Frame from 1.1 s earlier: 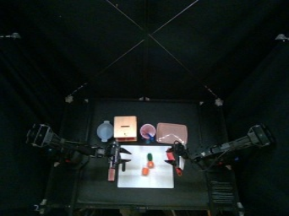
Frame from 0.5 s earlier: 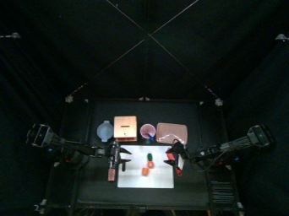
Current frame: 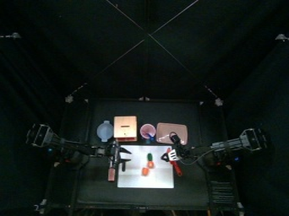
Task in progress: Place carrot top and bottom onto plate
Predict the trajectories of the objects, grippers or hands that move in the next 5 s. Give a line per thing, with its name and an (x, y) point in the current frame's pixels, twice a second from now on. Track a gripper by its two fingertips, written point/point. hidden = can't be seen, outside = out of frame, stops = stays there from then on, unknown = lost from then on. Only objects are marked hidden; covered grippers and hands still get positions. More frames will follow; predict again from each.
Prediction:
toy carrot top with green stem: (150, 161) (150, 161) (150, 161) (150, 161) (150, 161) (161, 151) (172, 141) (180, 134) (181, 133) stops
left gripper: (132, 154)/(131, 160) (128, 150)/(128, 156) (126, 149)/(126, 155) (124, 148)/(124, 155) (124, 148)/(123, 154) stops
right gripper: (161, 157)/(166, 161) (152, 160)/(160, 163) (149, 161)/(158, 163) (146, 163)/(155, 164) (147, 163)/(154, 163) (158, 153)/(164, 154) (169, 143)/(176, 144) (176, 137)/(183, 137) (177, 135)/(185, 136) (168, 146)/(177, 148) (153, 163)/(161, 165)

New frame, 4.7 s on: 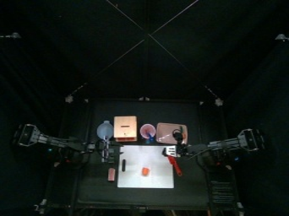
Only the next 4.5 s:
orange toy carrot bottom: (145, 171) (145, 171) hidden hidden hidden hidden hidden hidden hidden (165, 136)
left gripper: (124, 146)/(123, 152) (123, 146)/(123, 152) (122, 147)/(122, 154) (120, 148)/(119, 154) (117, 148)/(116, 155) (117, 148)/(116, 155) (118, 148)/(117, 155) (119, 148)/(118, 154) (120, 147)/(120, 153) (121, 146)/(121, 152)
right gripper: (163, 153)/(171, 156) (145, 170)/(154, 172) (142, 171)/(152, 173) (141, 171)/(150, 173) (142, 170)/(149, 172) (150, 161)/(157, 161) (159, 145)/(166, 144) (161, 138)/(169, 136) (161, 140)/(170, 141) (162, 144)/(169, 151)

